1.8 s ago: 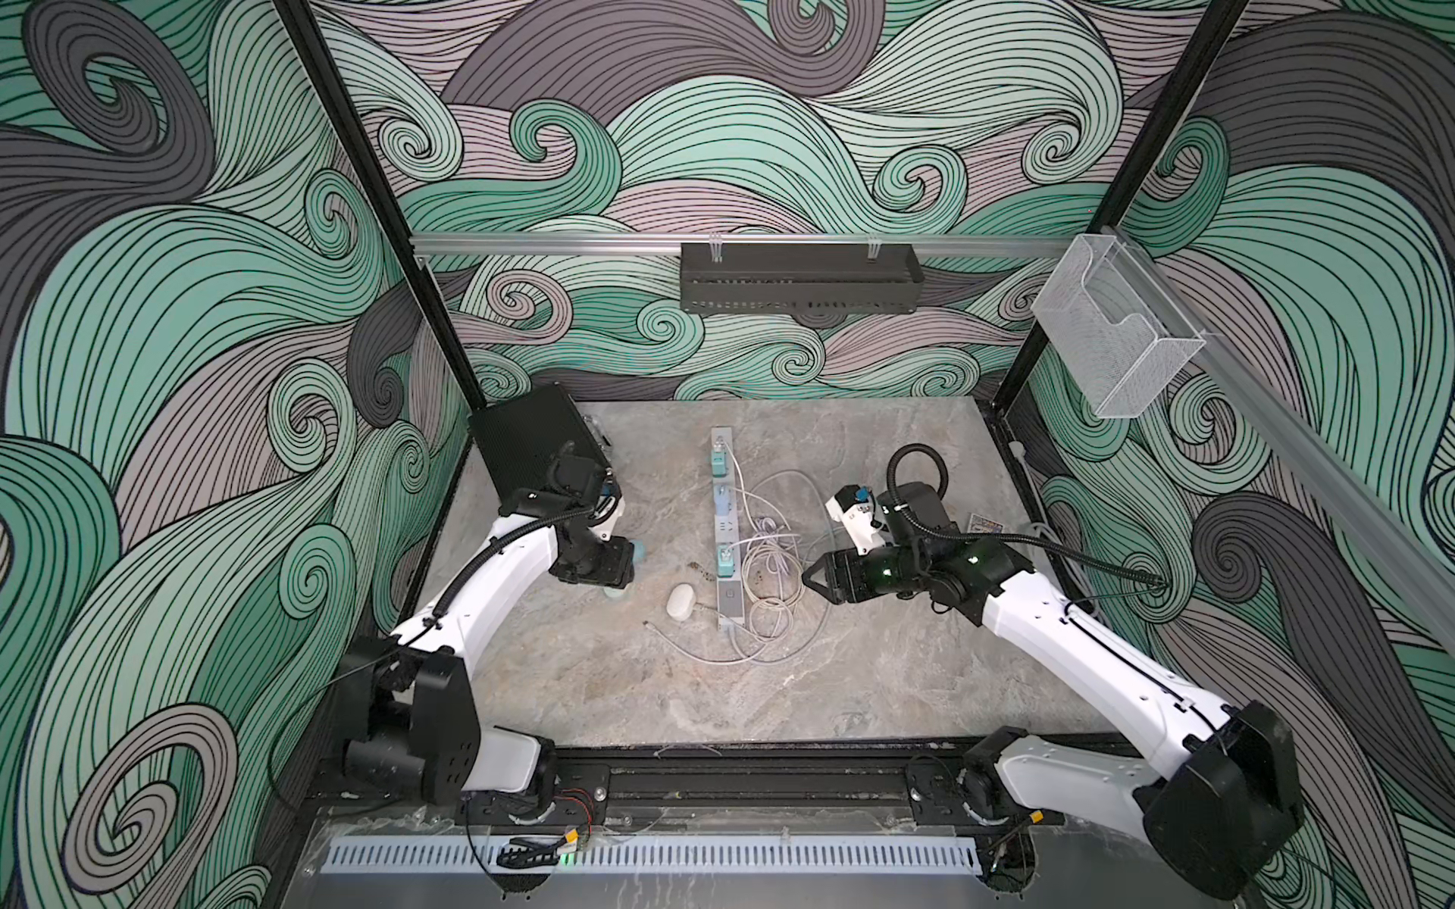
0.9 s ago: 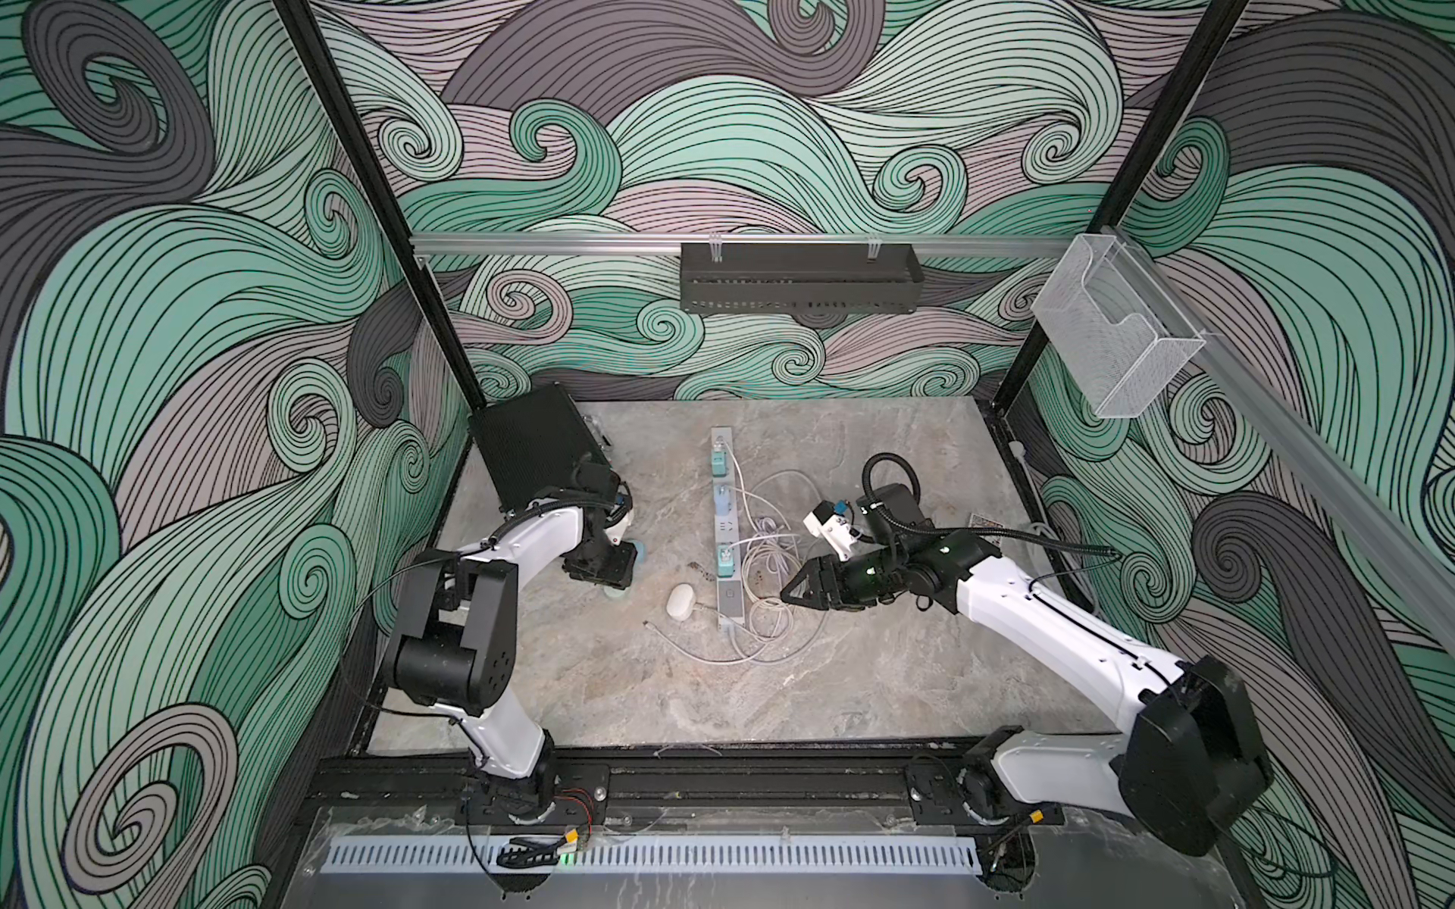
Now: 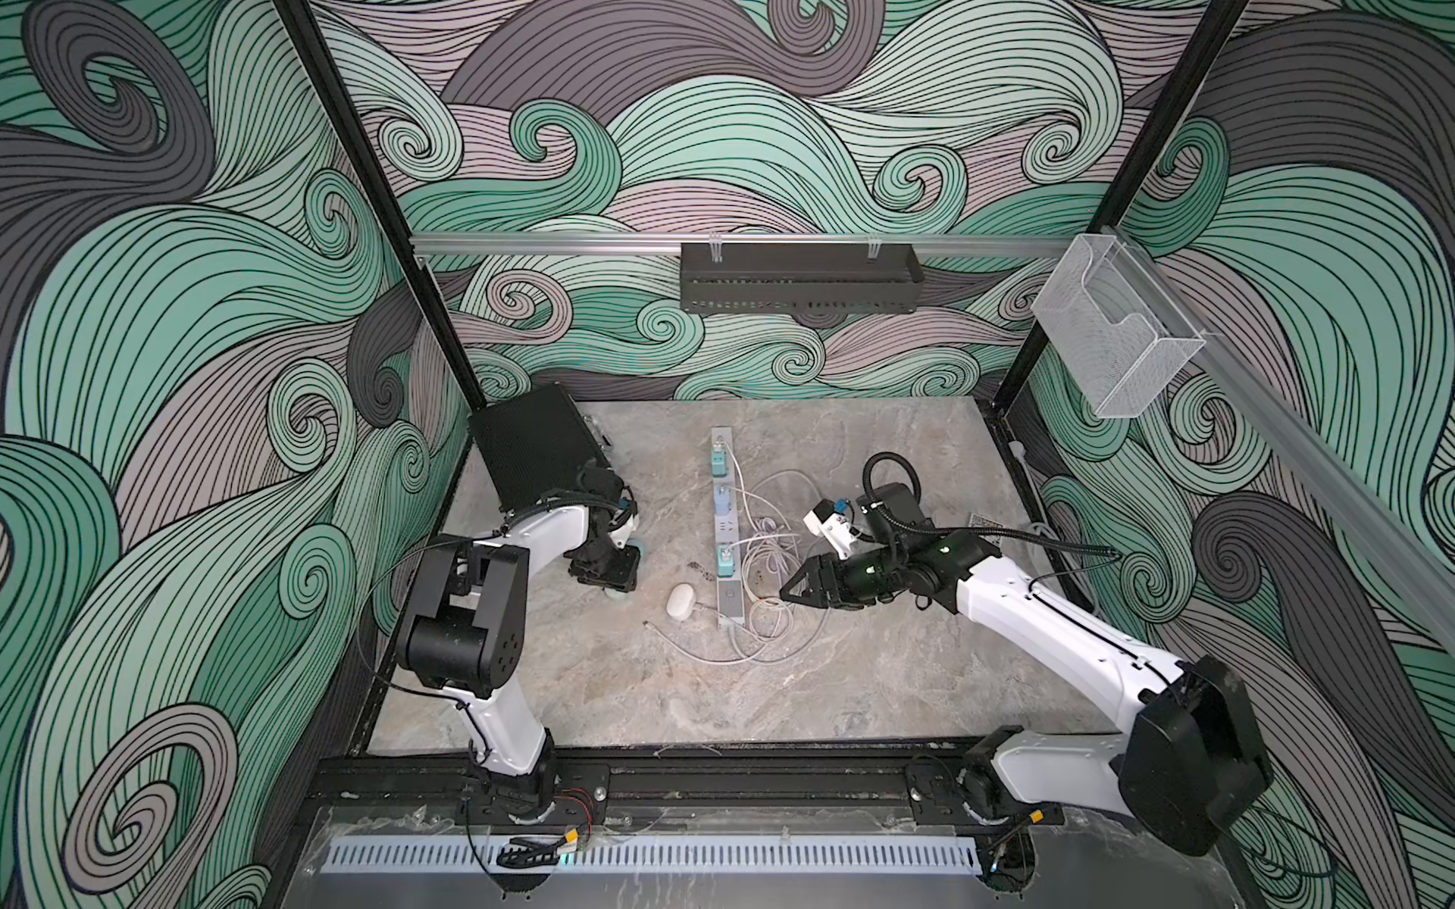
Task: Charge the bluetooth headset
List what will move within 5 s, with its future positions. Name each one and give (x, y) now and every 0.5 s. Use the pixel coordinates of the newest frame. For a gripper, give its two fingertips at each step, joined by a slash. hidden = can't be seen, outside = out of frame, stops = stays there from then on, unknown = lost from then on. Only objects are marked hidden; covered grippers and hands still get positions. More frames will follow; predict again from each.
robot's right gripper: (781, 596)/(801, 598) (780, 597)/(801, 599) (778, 605)/(798, 603) (727, 646)/(745, 630) (671, 644)/(686, 631) (662, 643)/(673, 634) (667, 643)/(672, 637) (692, 646)/(694, 644) (753, 606)/(755, 605) (739, 618)/(741, 617) (731, 614)/(740, 609)

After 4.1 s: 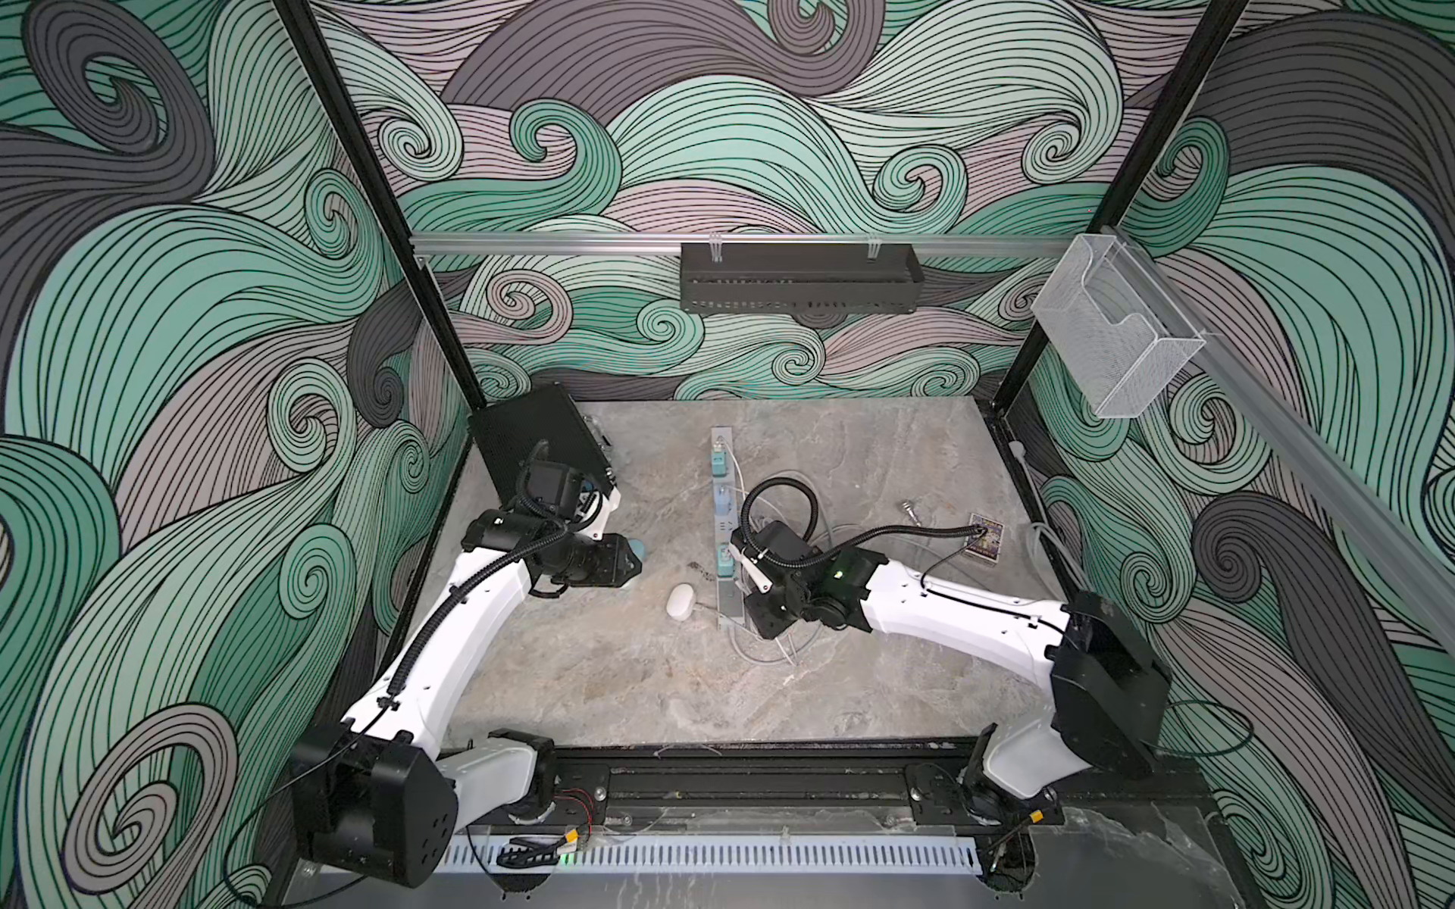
robot's left gripper: (616, 569)/(638, 569) (618, 573)/(639, 572) (618, 576)/(639, 575) (617, 580)/(638, 579) (616, 581)/(637, 581) (615, 581)/(636, 580) (614, 582)/(636, 581) (621, 580)/(641, 580) (663, 565)/(681, 567) (684, 571)/(702, 576) (693, 577)/(711, 582)
robot's right gripper: (755, 606)/(756, 605) (740, 618)/(742, 617) (728, 613)/(738, 608) (717, 612)/(729, 605) (700, 630)/(717, 617) (697, 654)/(708, 645) (695, 653)/(701, 647) (718, 651)/(719, 650) (732, 616)/(733, 615) (745, 591)/(746, 589) (747, 595)/(748, 593)

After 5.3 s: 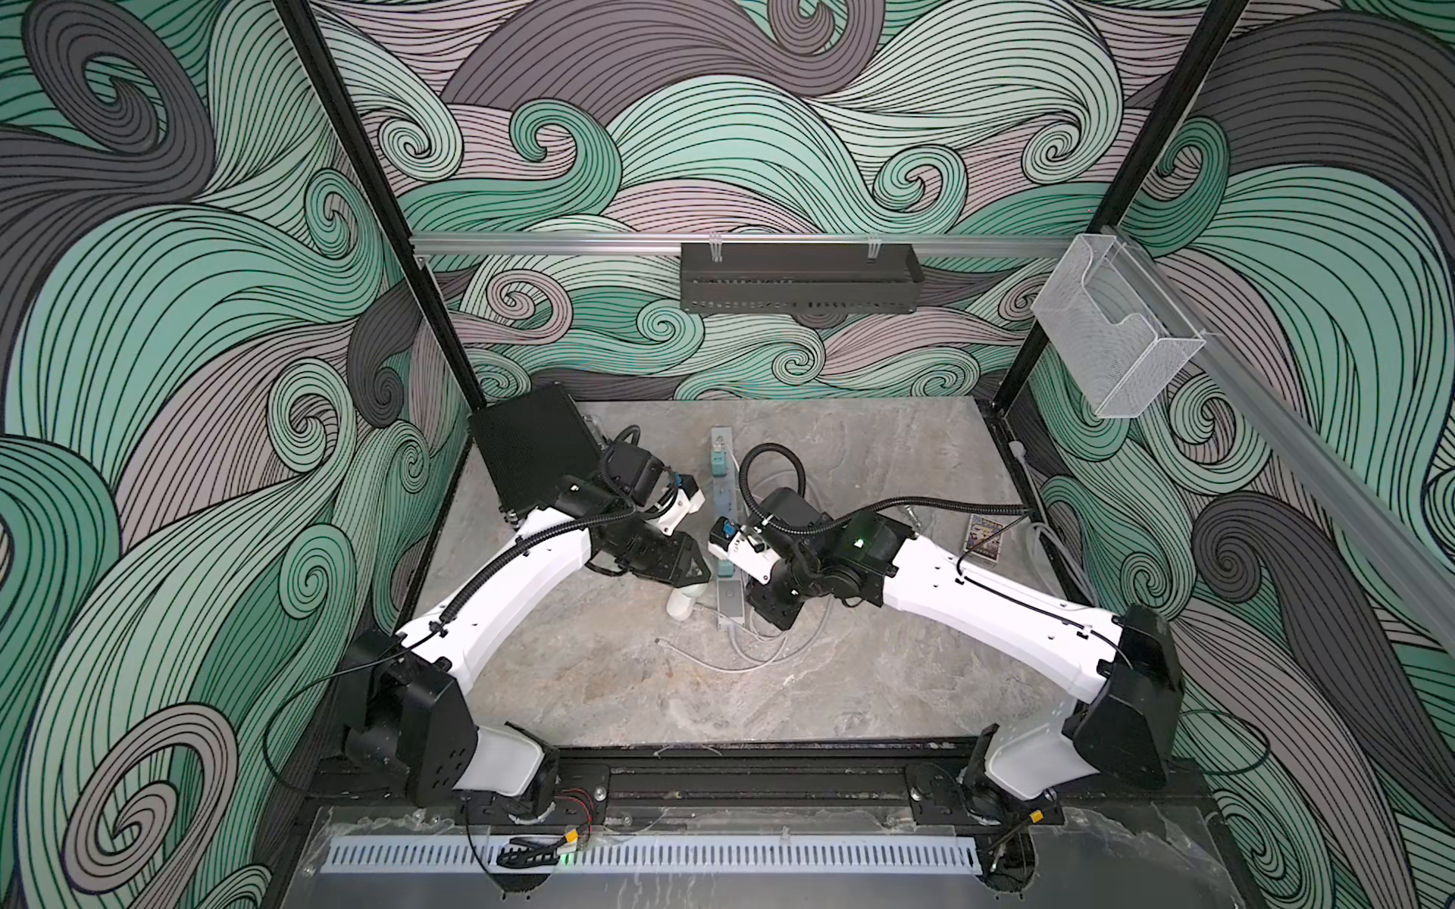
pale green earbud case: (693, 582) (676, 586) (658, 590) stops
white charging cable: (766, 591) (766, 591) (766, 591) (766, 591) (770, 587) (774, 579) (788, 561) (784, 569) (781, 577) stops
robot's left gripper: (687, 574)/(706, 578) (653, 577)/(674, 579) (644, 585)/(665, 587) (641, 585)/(662, 588) (639, 584)/(660, 586) (639, 583)/(659, 585) (643, 583)/(664, 585) stops
robot's right gripper: (749, 601)/(753, 594) (753, 665)/(763, 642) (738, 674)/(740, 655) (735, 676)/(736, 663) (739, 666)/(739, 664) (779, 595)/(780, 594) (851, 527)/(852, 526) (847, 555)/(848, 554) (814, 615)/(816, 615) (793, 630)/(811, 625) (790, 588)/(805, 591)

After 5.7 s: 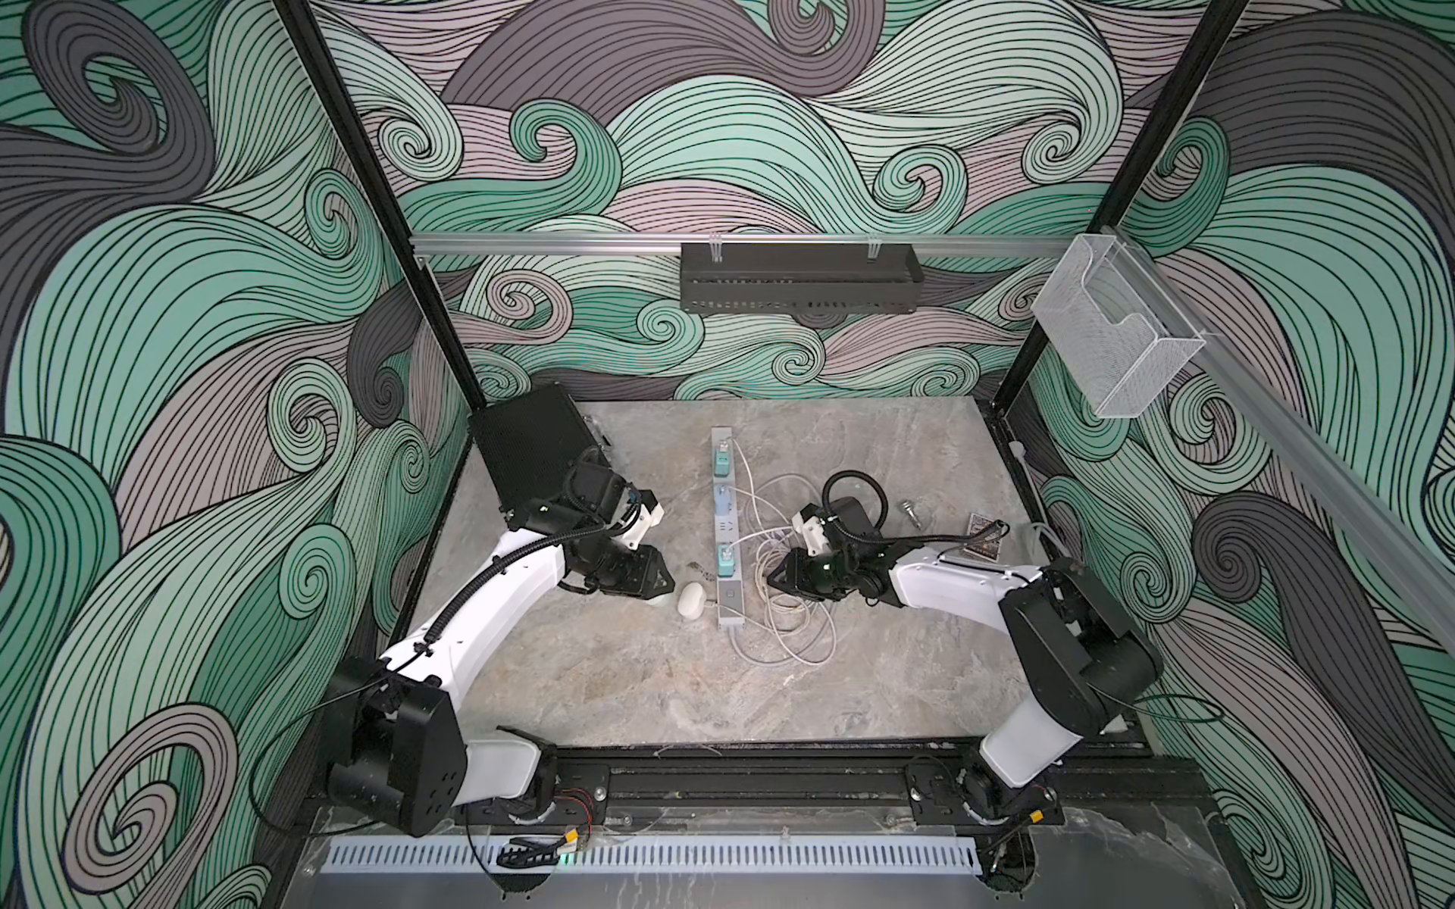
pale green earbud case: (659, 593) (659, 593) (659, 593) (659, 593) (659, 593) (659, 593) (659, 593) (670, 591) (698, 582) (721, 574) (733, 570)
robot's left gripper: (650, 585)/(670, 587) (649, 587)/(669, 589) (649, 587)/(669, 589) (649, 588)/(669, 590) (649, 587)/(669, 590) (648, 587)/(668, 589) (648, 587)/(668, 589) (658, 582)/(677, 584) (693, 569)/(709, 577) (714, 571)/(728, 583) (725, 572)/(738, 587)

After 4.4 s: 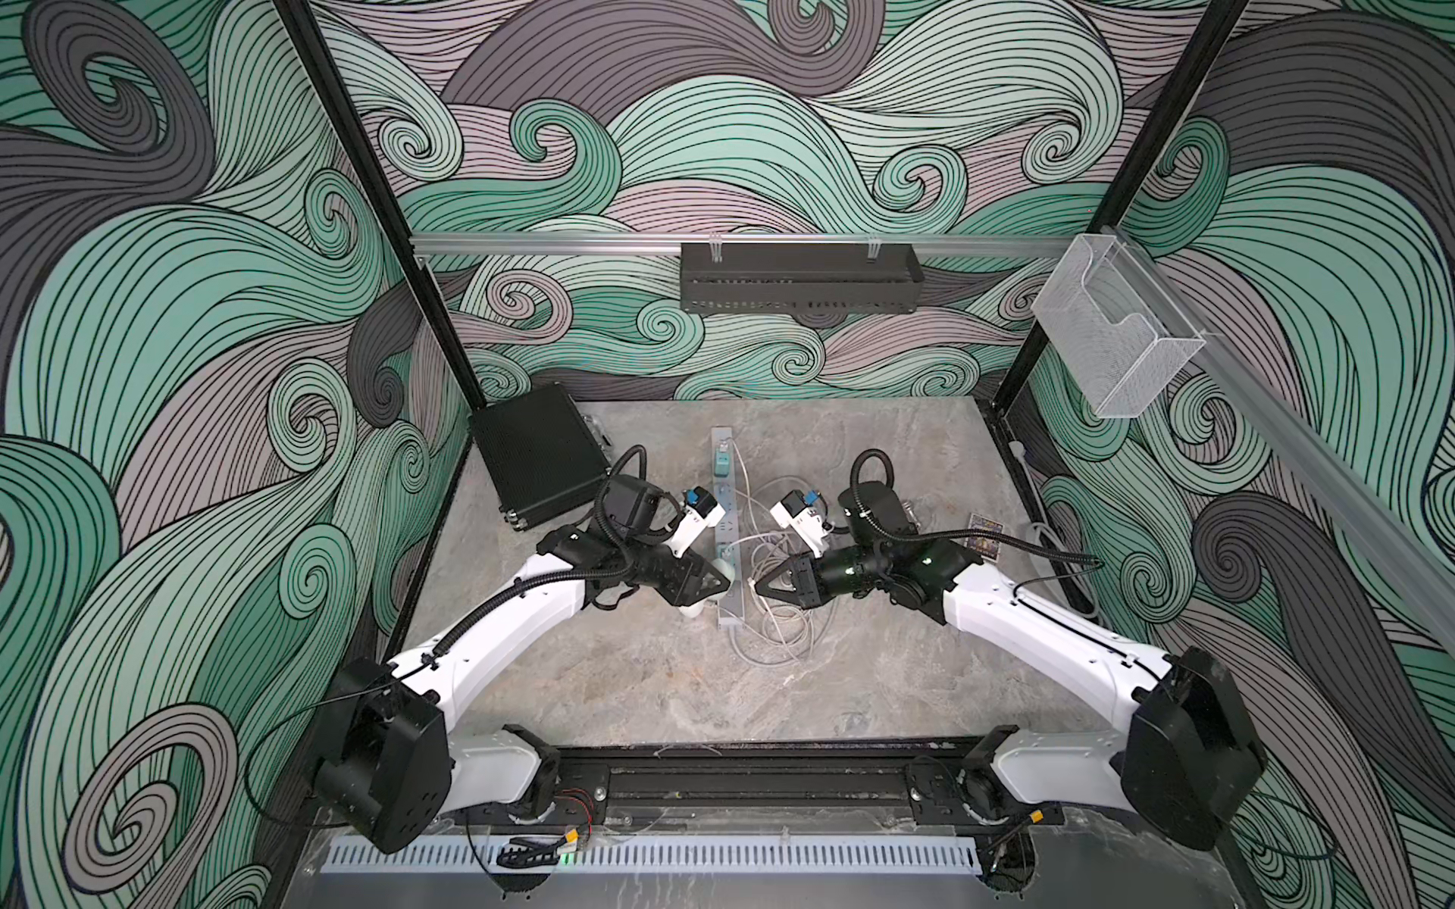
pale green earbud case: (718, 575) (732, 570) (737, 570) (738, 573) (739, 575) (738, 573) (737, 568) (730, 566) (689, 595) hidden hidden
robot's left gripper: (711, 573)/(726, 585) (723, 571)/(736, 585) (727, 570)/(740, 585) (729, 573)/(742, 589) (730, 576)/(742, 592) (729, 573)/(742, 590) (727, 571)/(741, 587) (720, 570)/(736, 584) (670, 587)/(691, 595) (621, 632)/(643, 633) (626, 638)/(649, 638)
robot's right gripper: (757, 589)/(758, 589) (755, 595)/(756, 595) (753, 601)/(754, 600) (753, 602)/(754, 602) (753, 602)/(754, 602) (752, 596)/(753, 596) (748, 590)/(749, 590) (745, 585)/(746, 585) (785, 559)/(805, 558) (817, 553)/(842, 556) (837, 548)/(862, 556)

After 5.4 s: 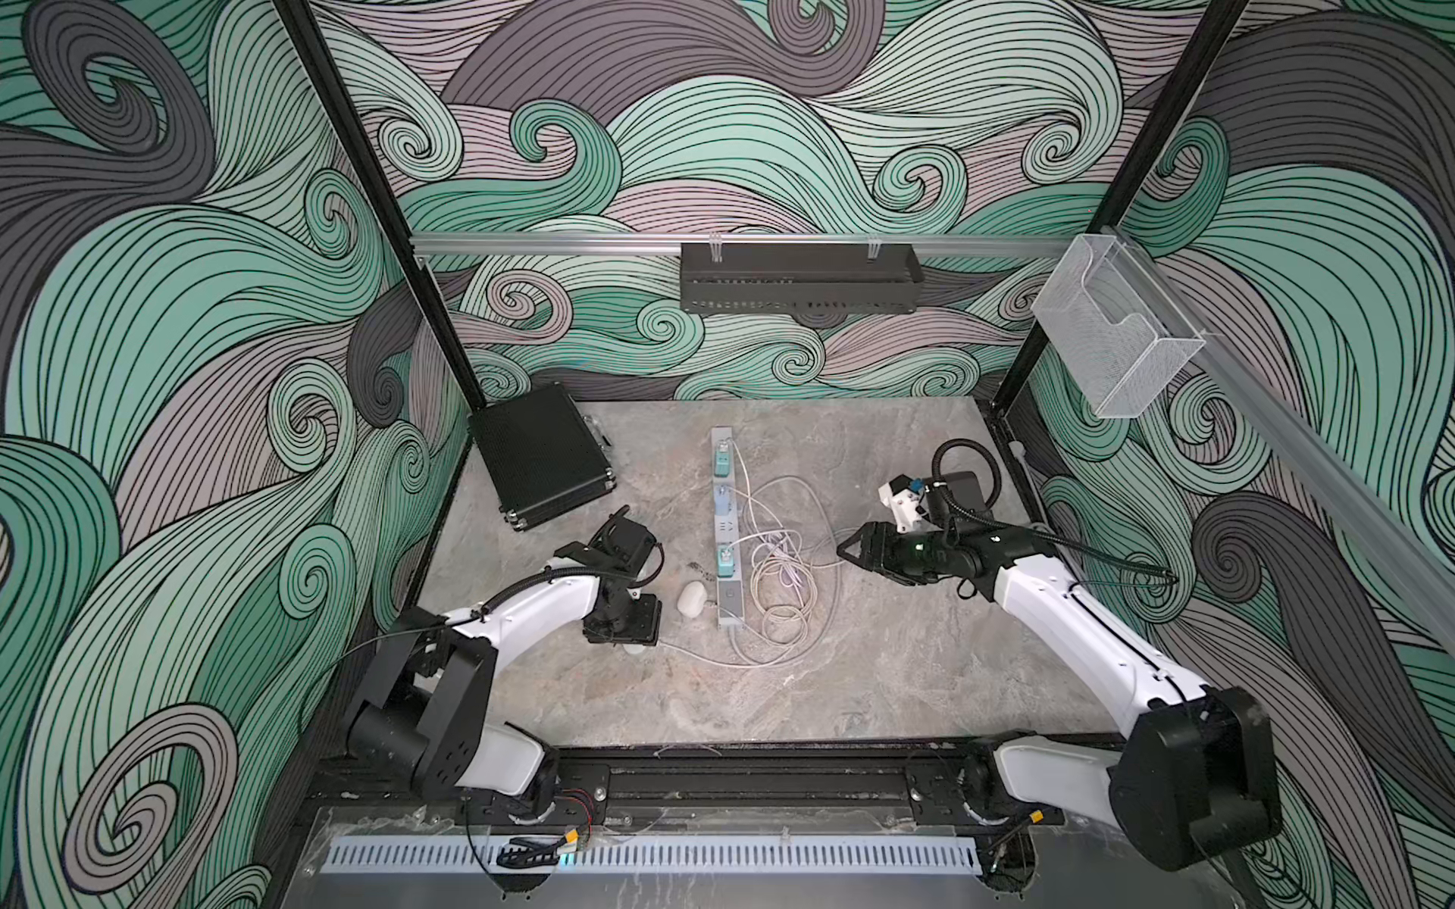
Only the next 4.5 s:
robot's left gripper: (617, 635)/(654, 636) (585, 569)/(621, 572) (612, 537)/(637, 555) (616, 534)/(634, 557) (623, 539)/(638, 559) stops
robot's right gripper: (838, 551)/(862, 561) (827, 553)/(847, 567) (817, 547)/(837, 562) (812, 557)/(831, 571) stops

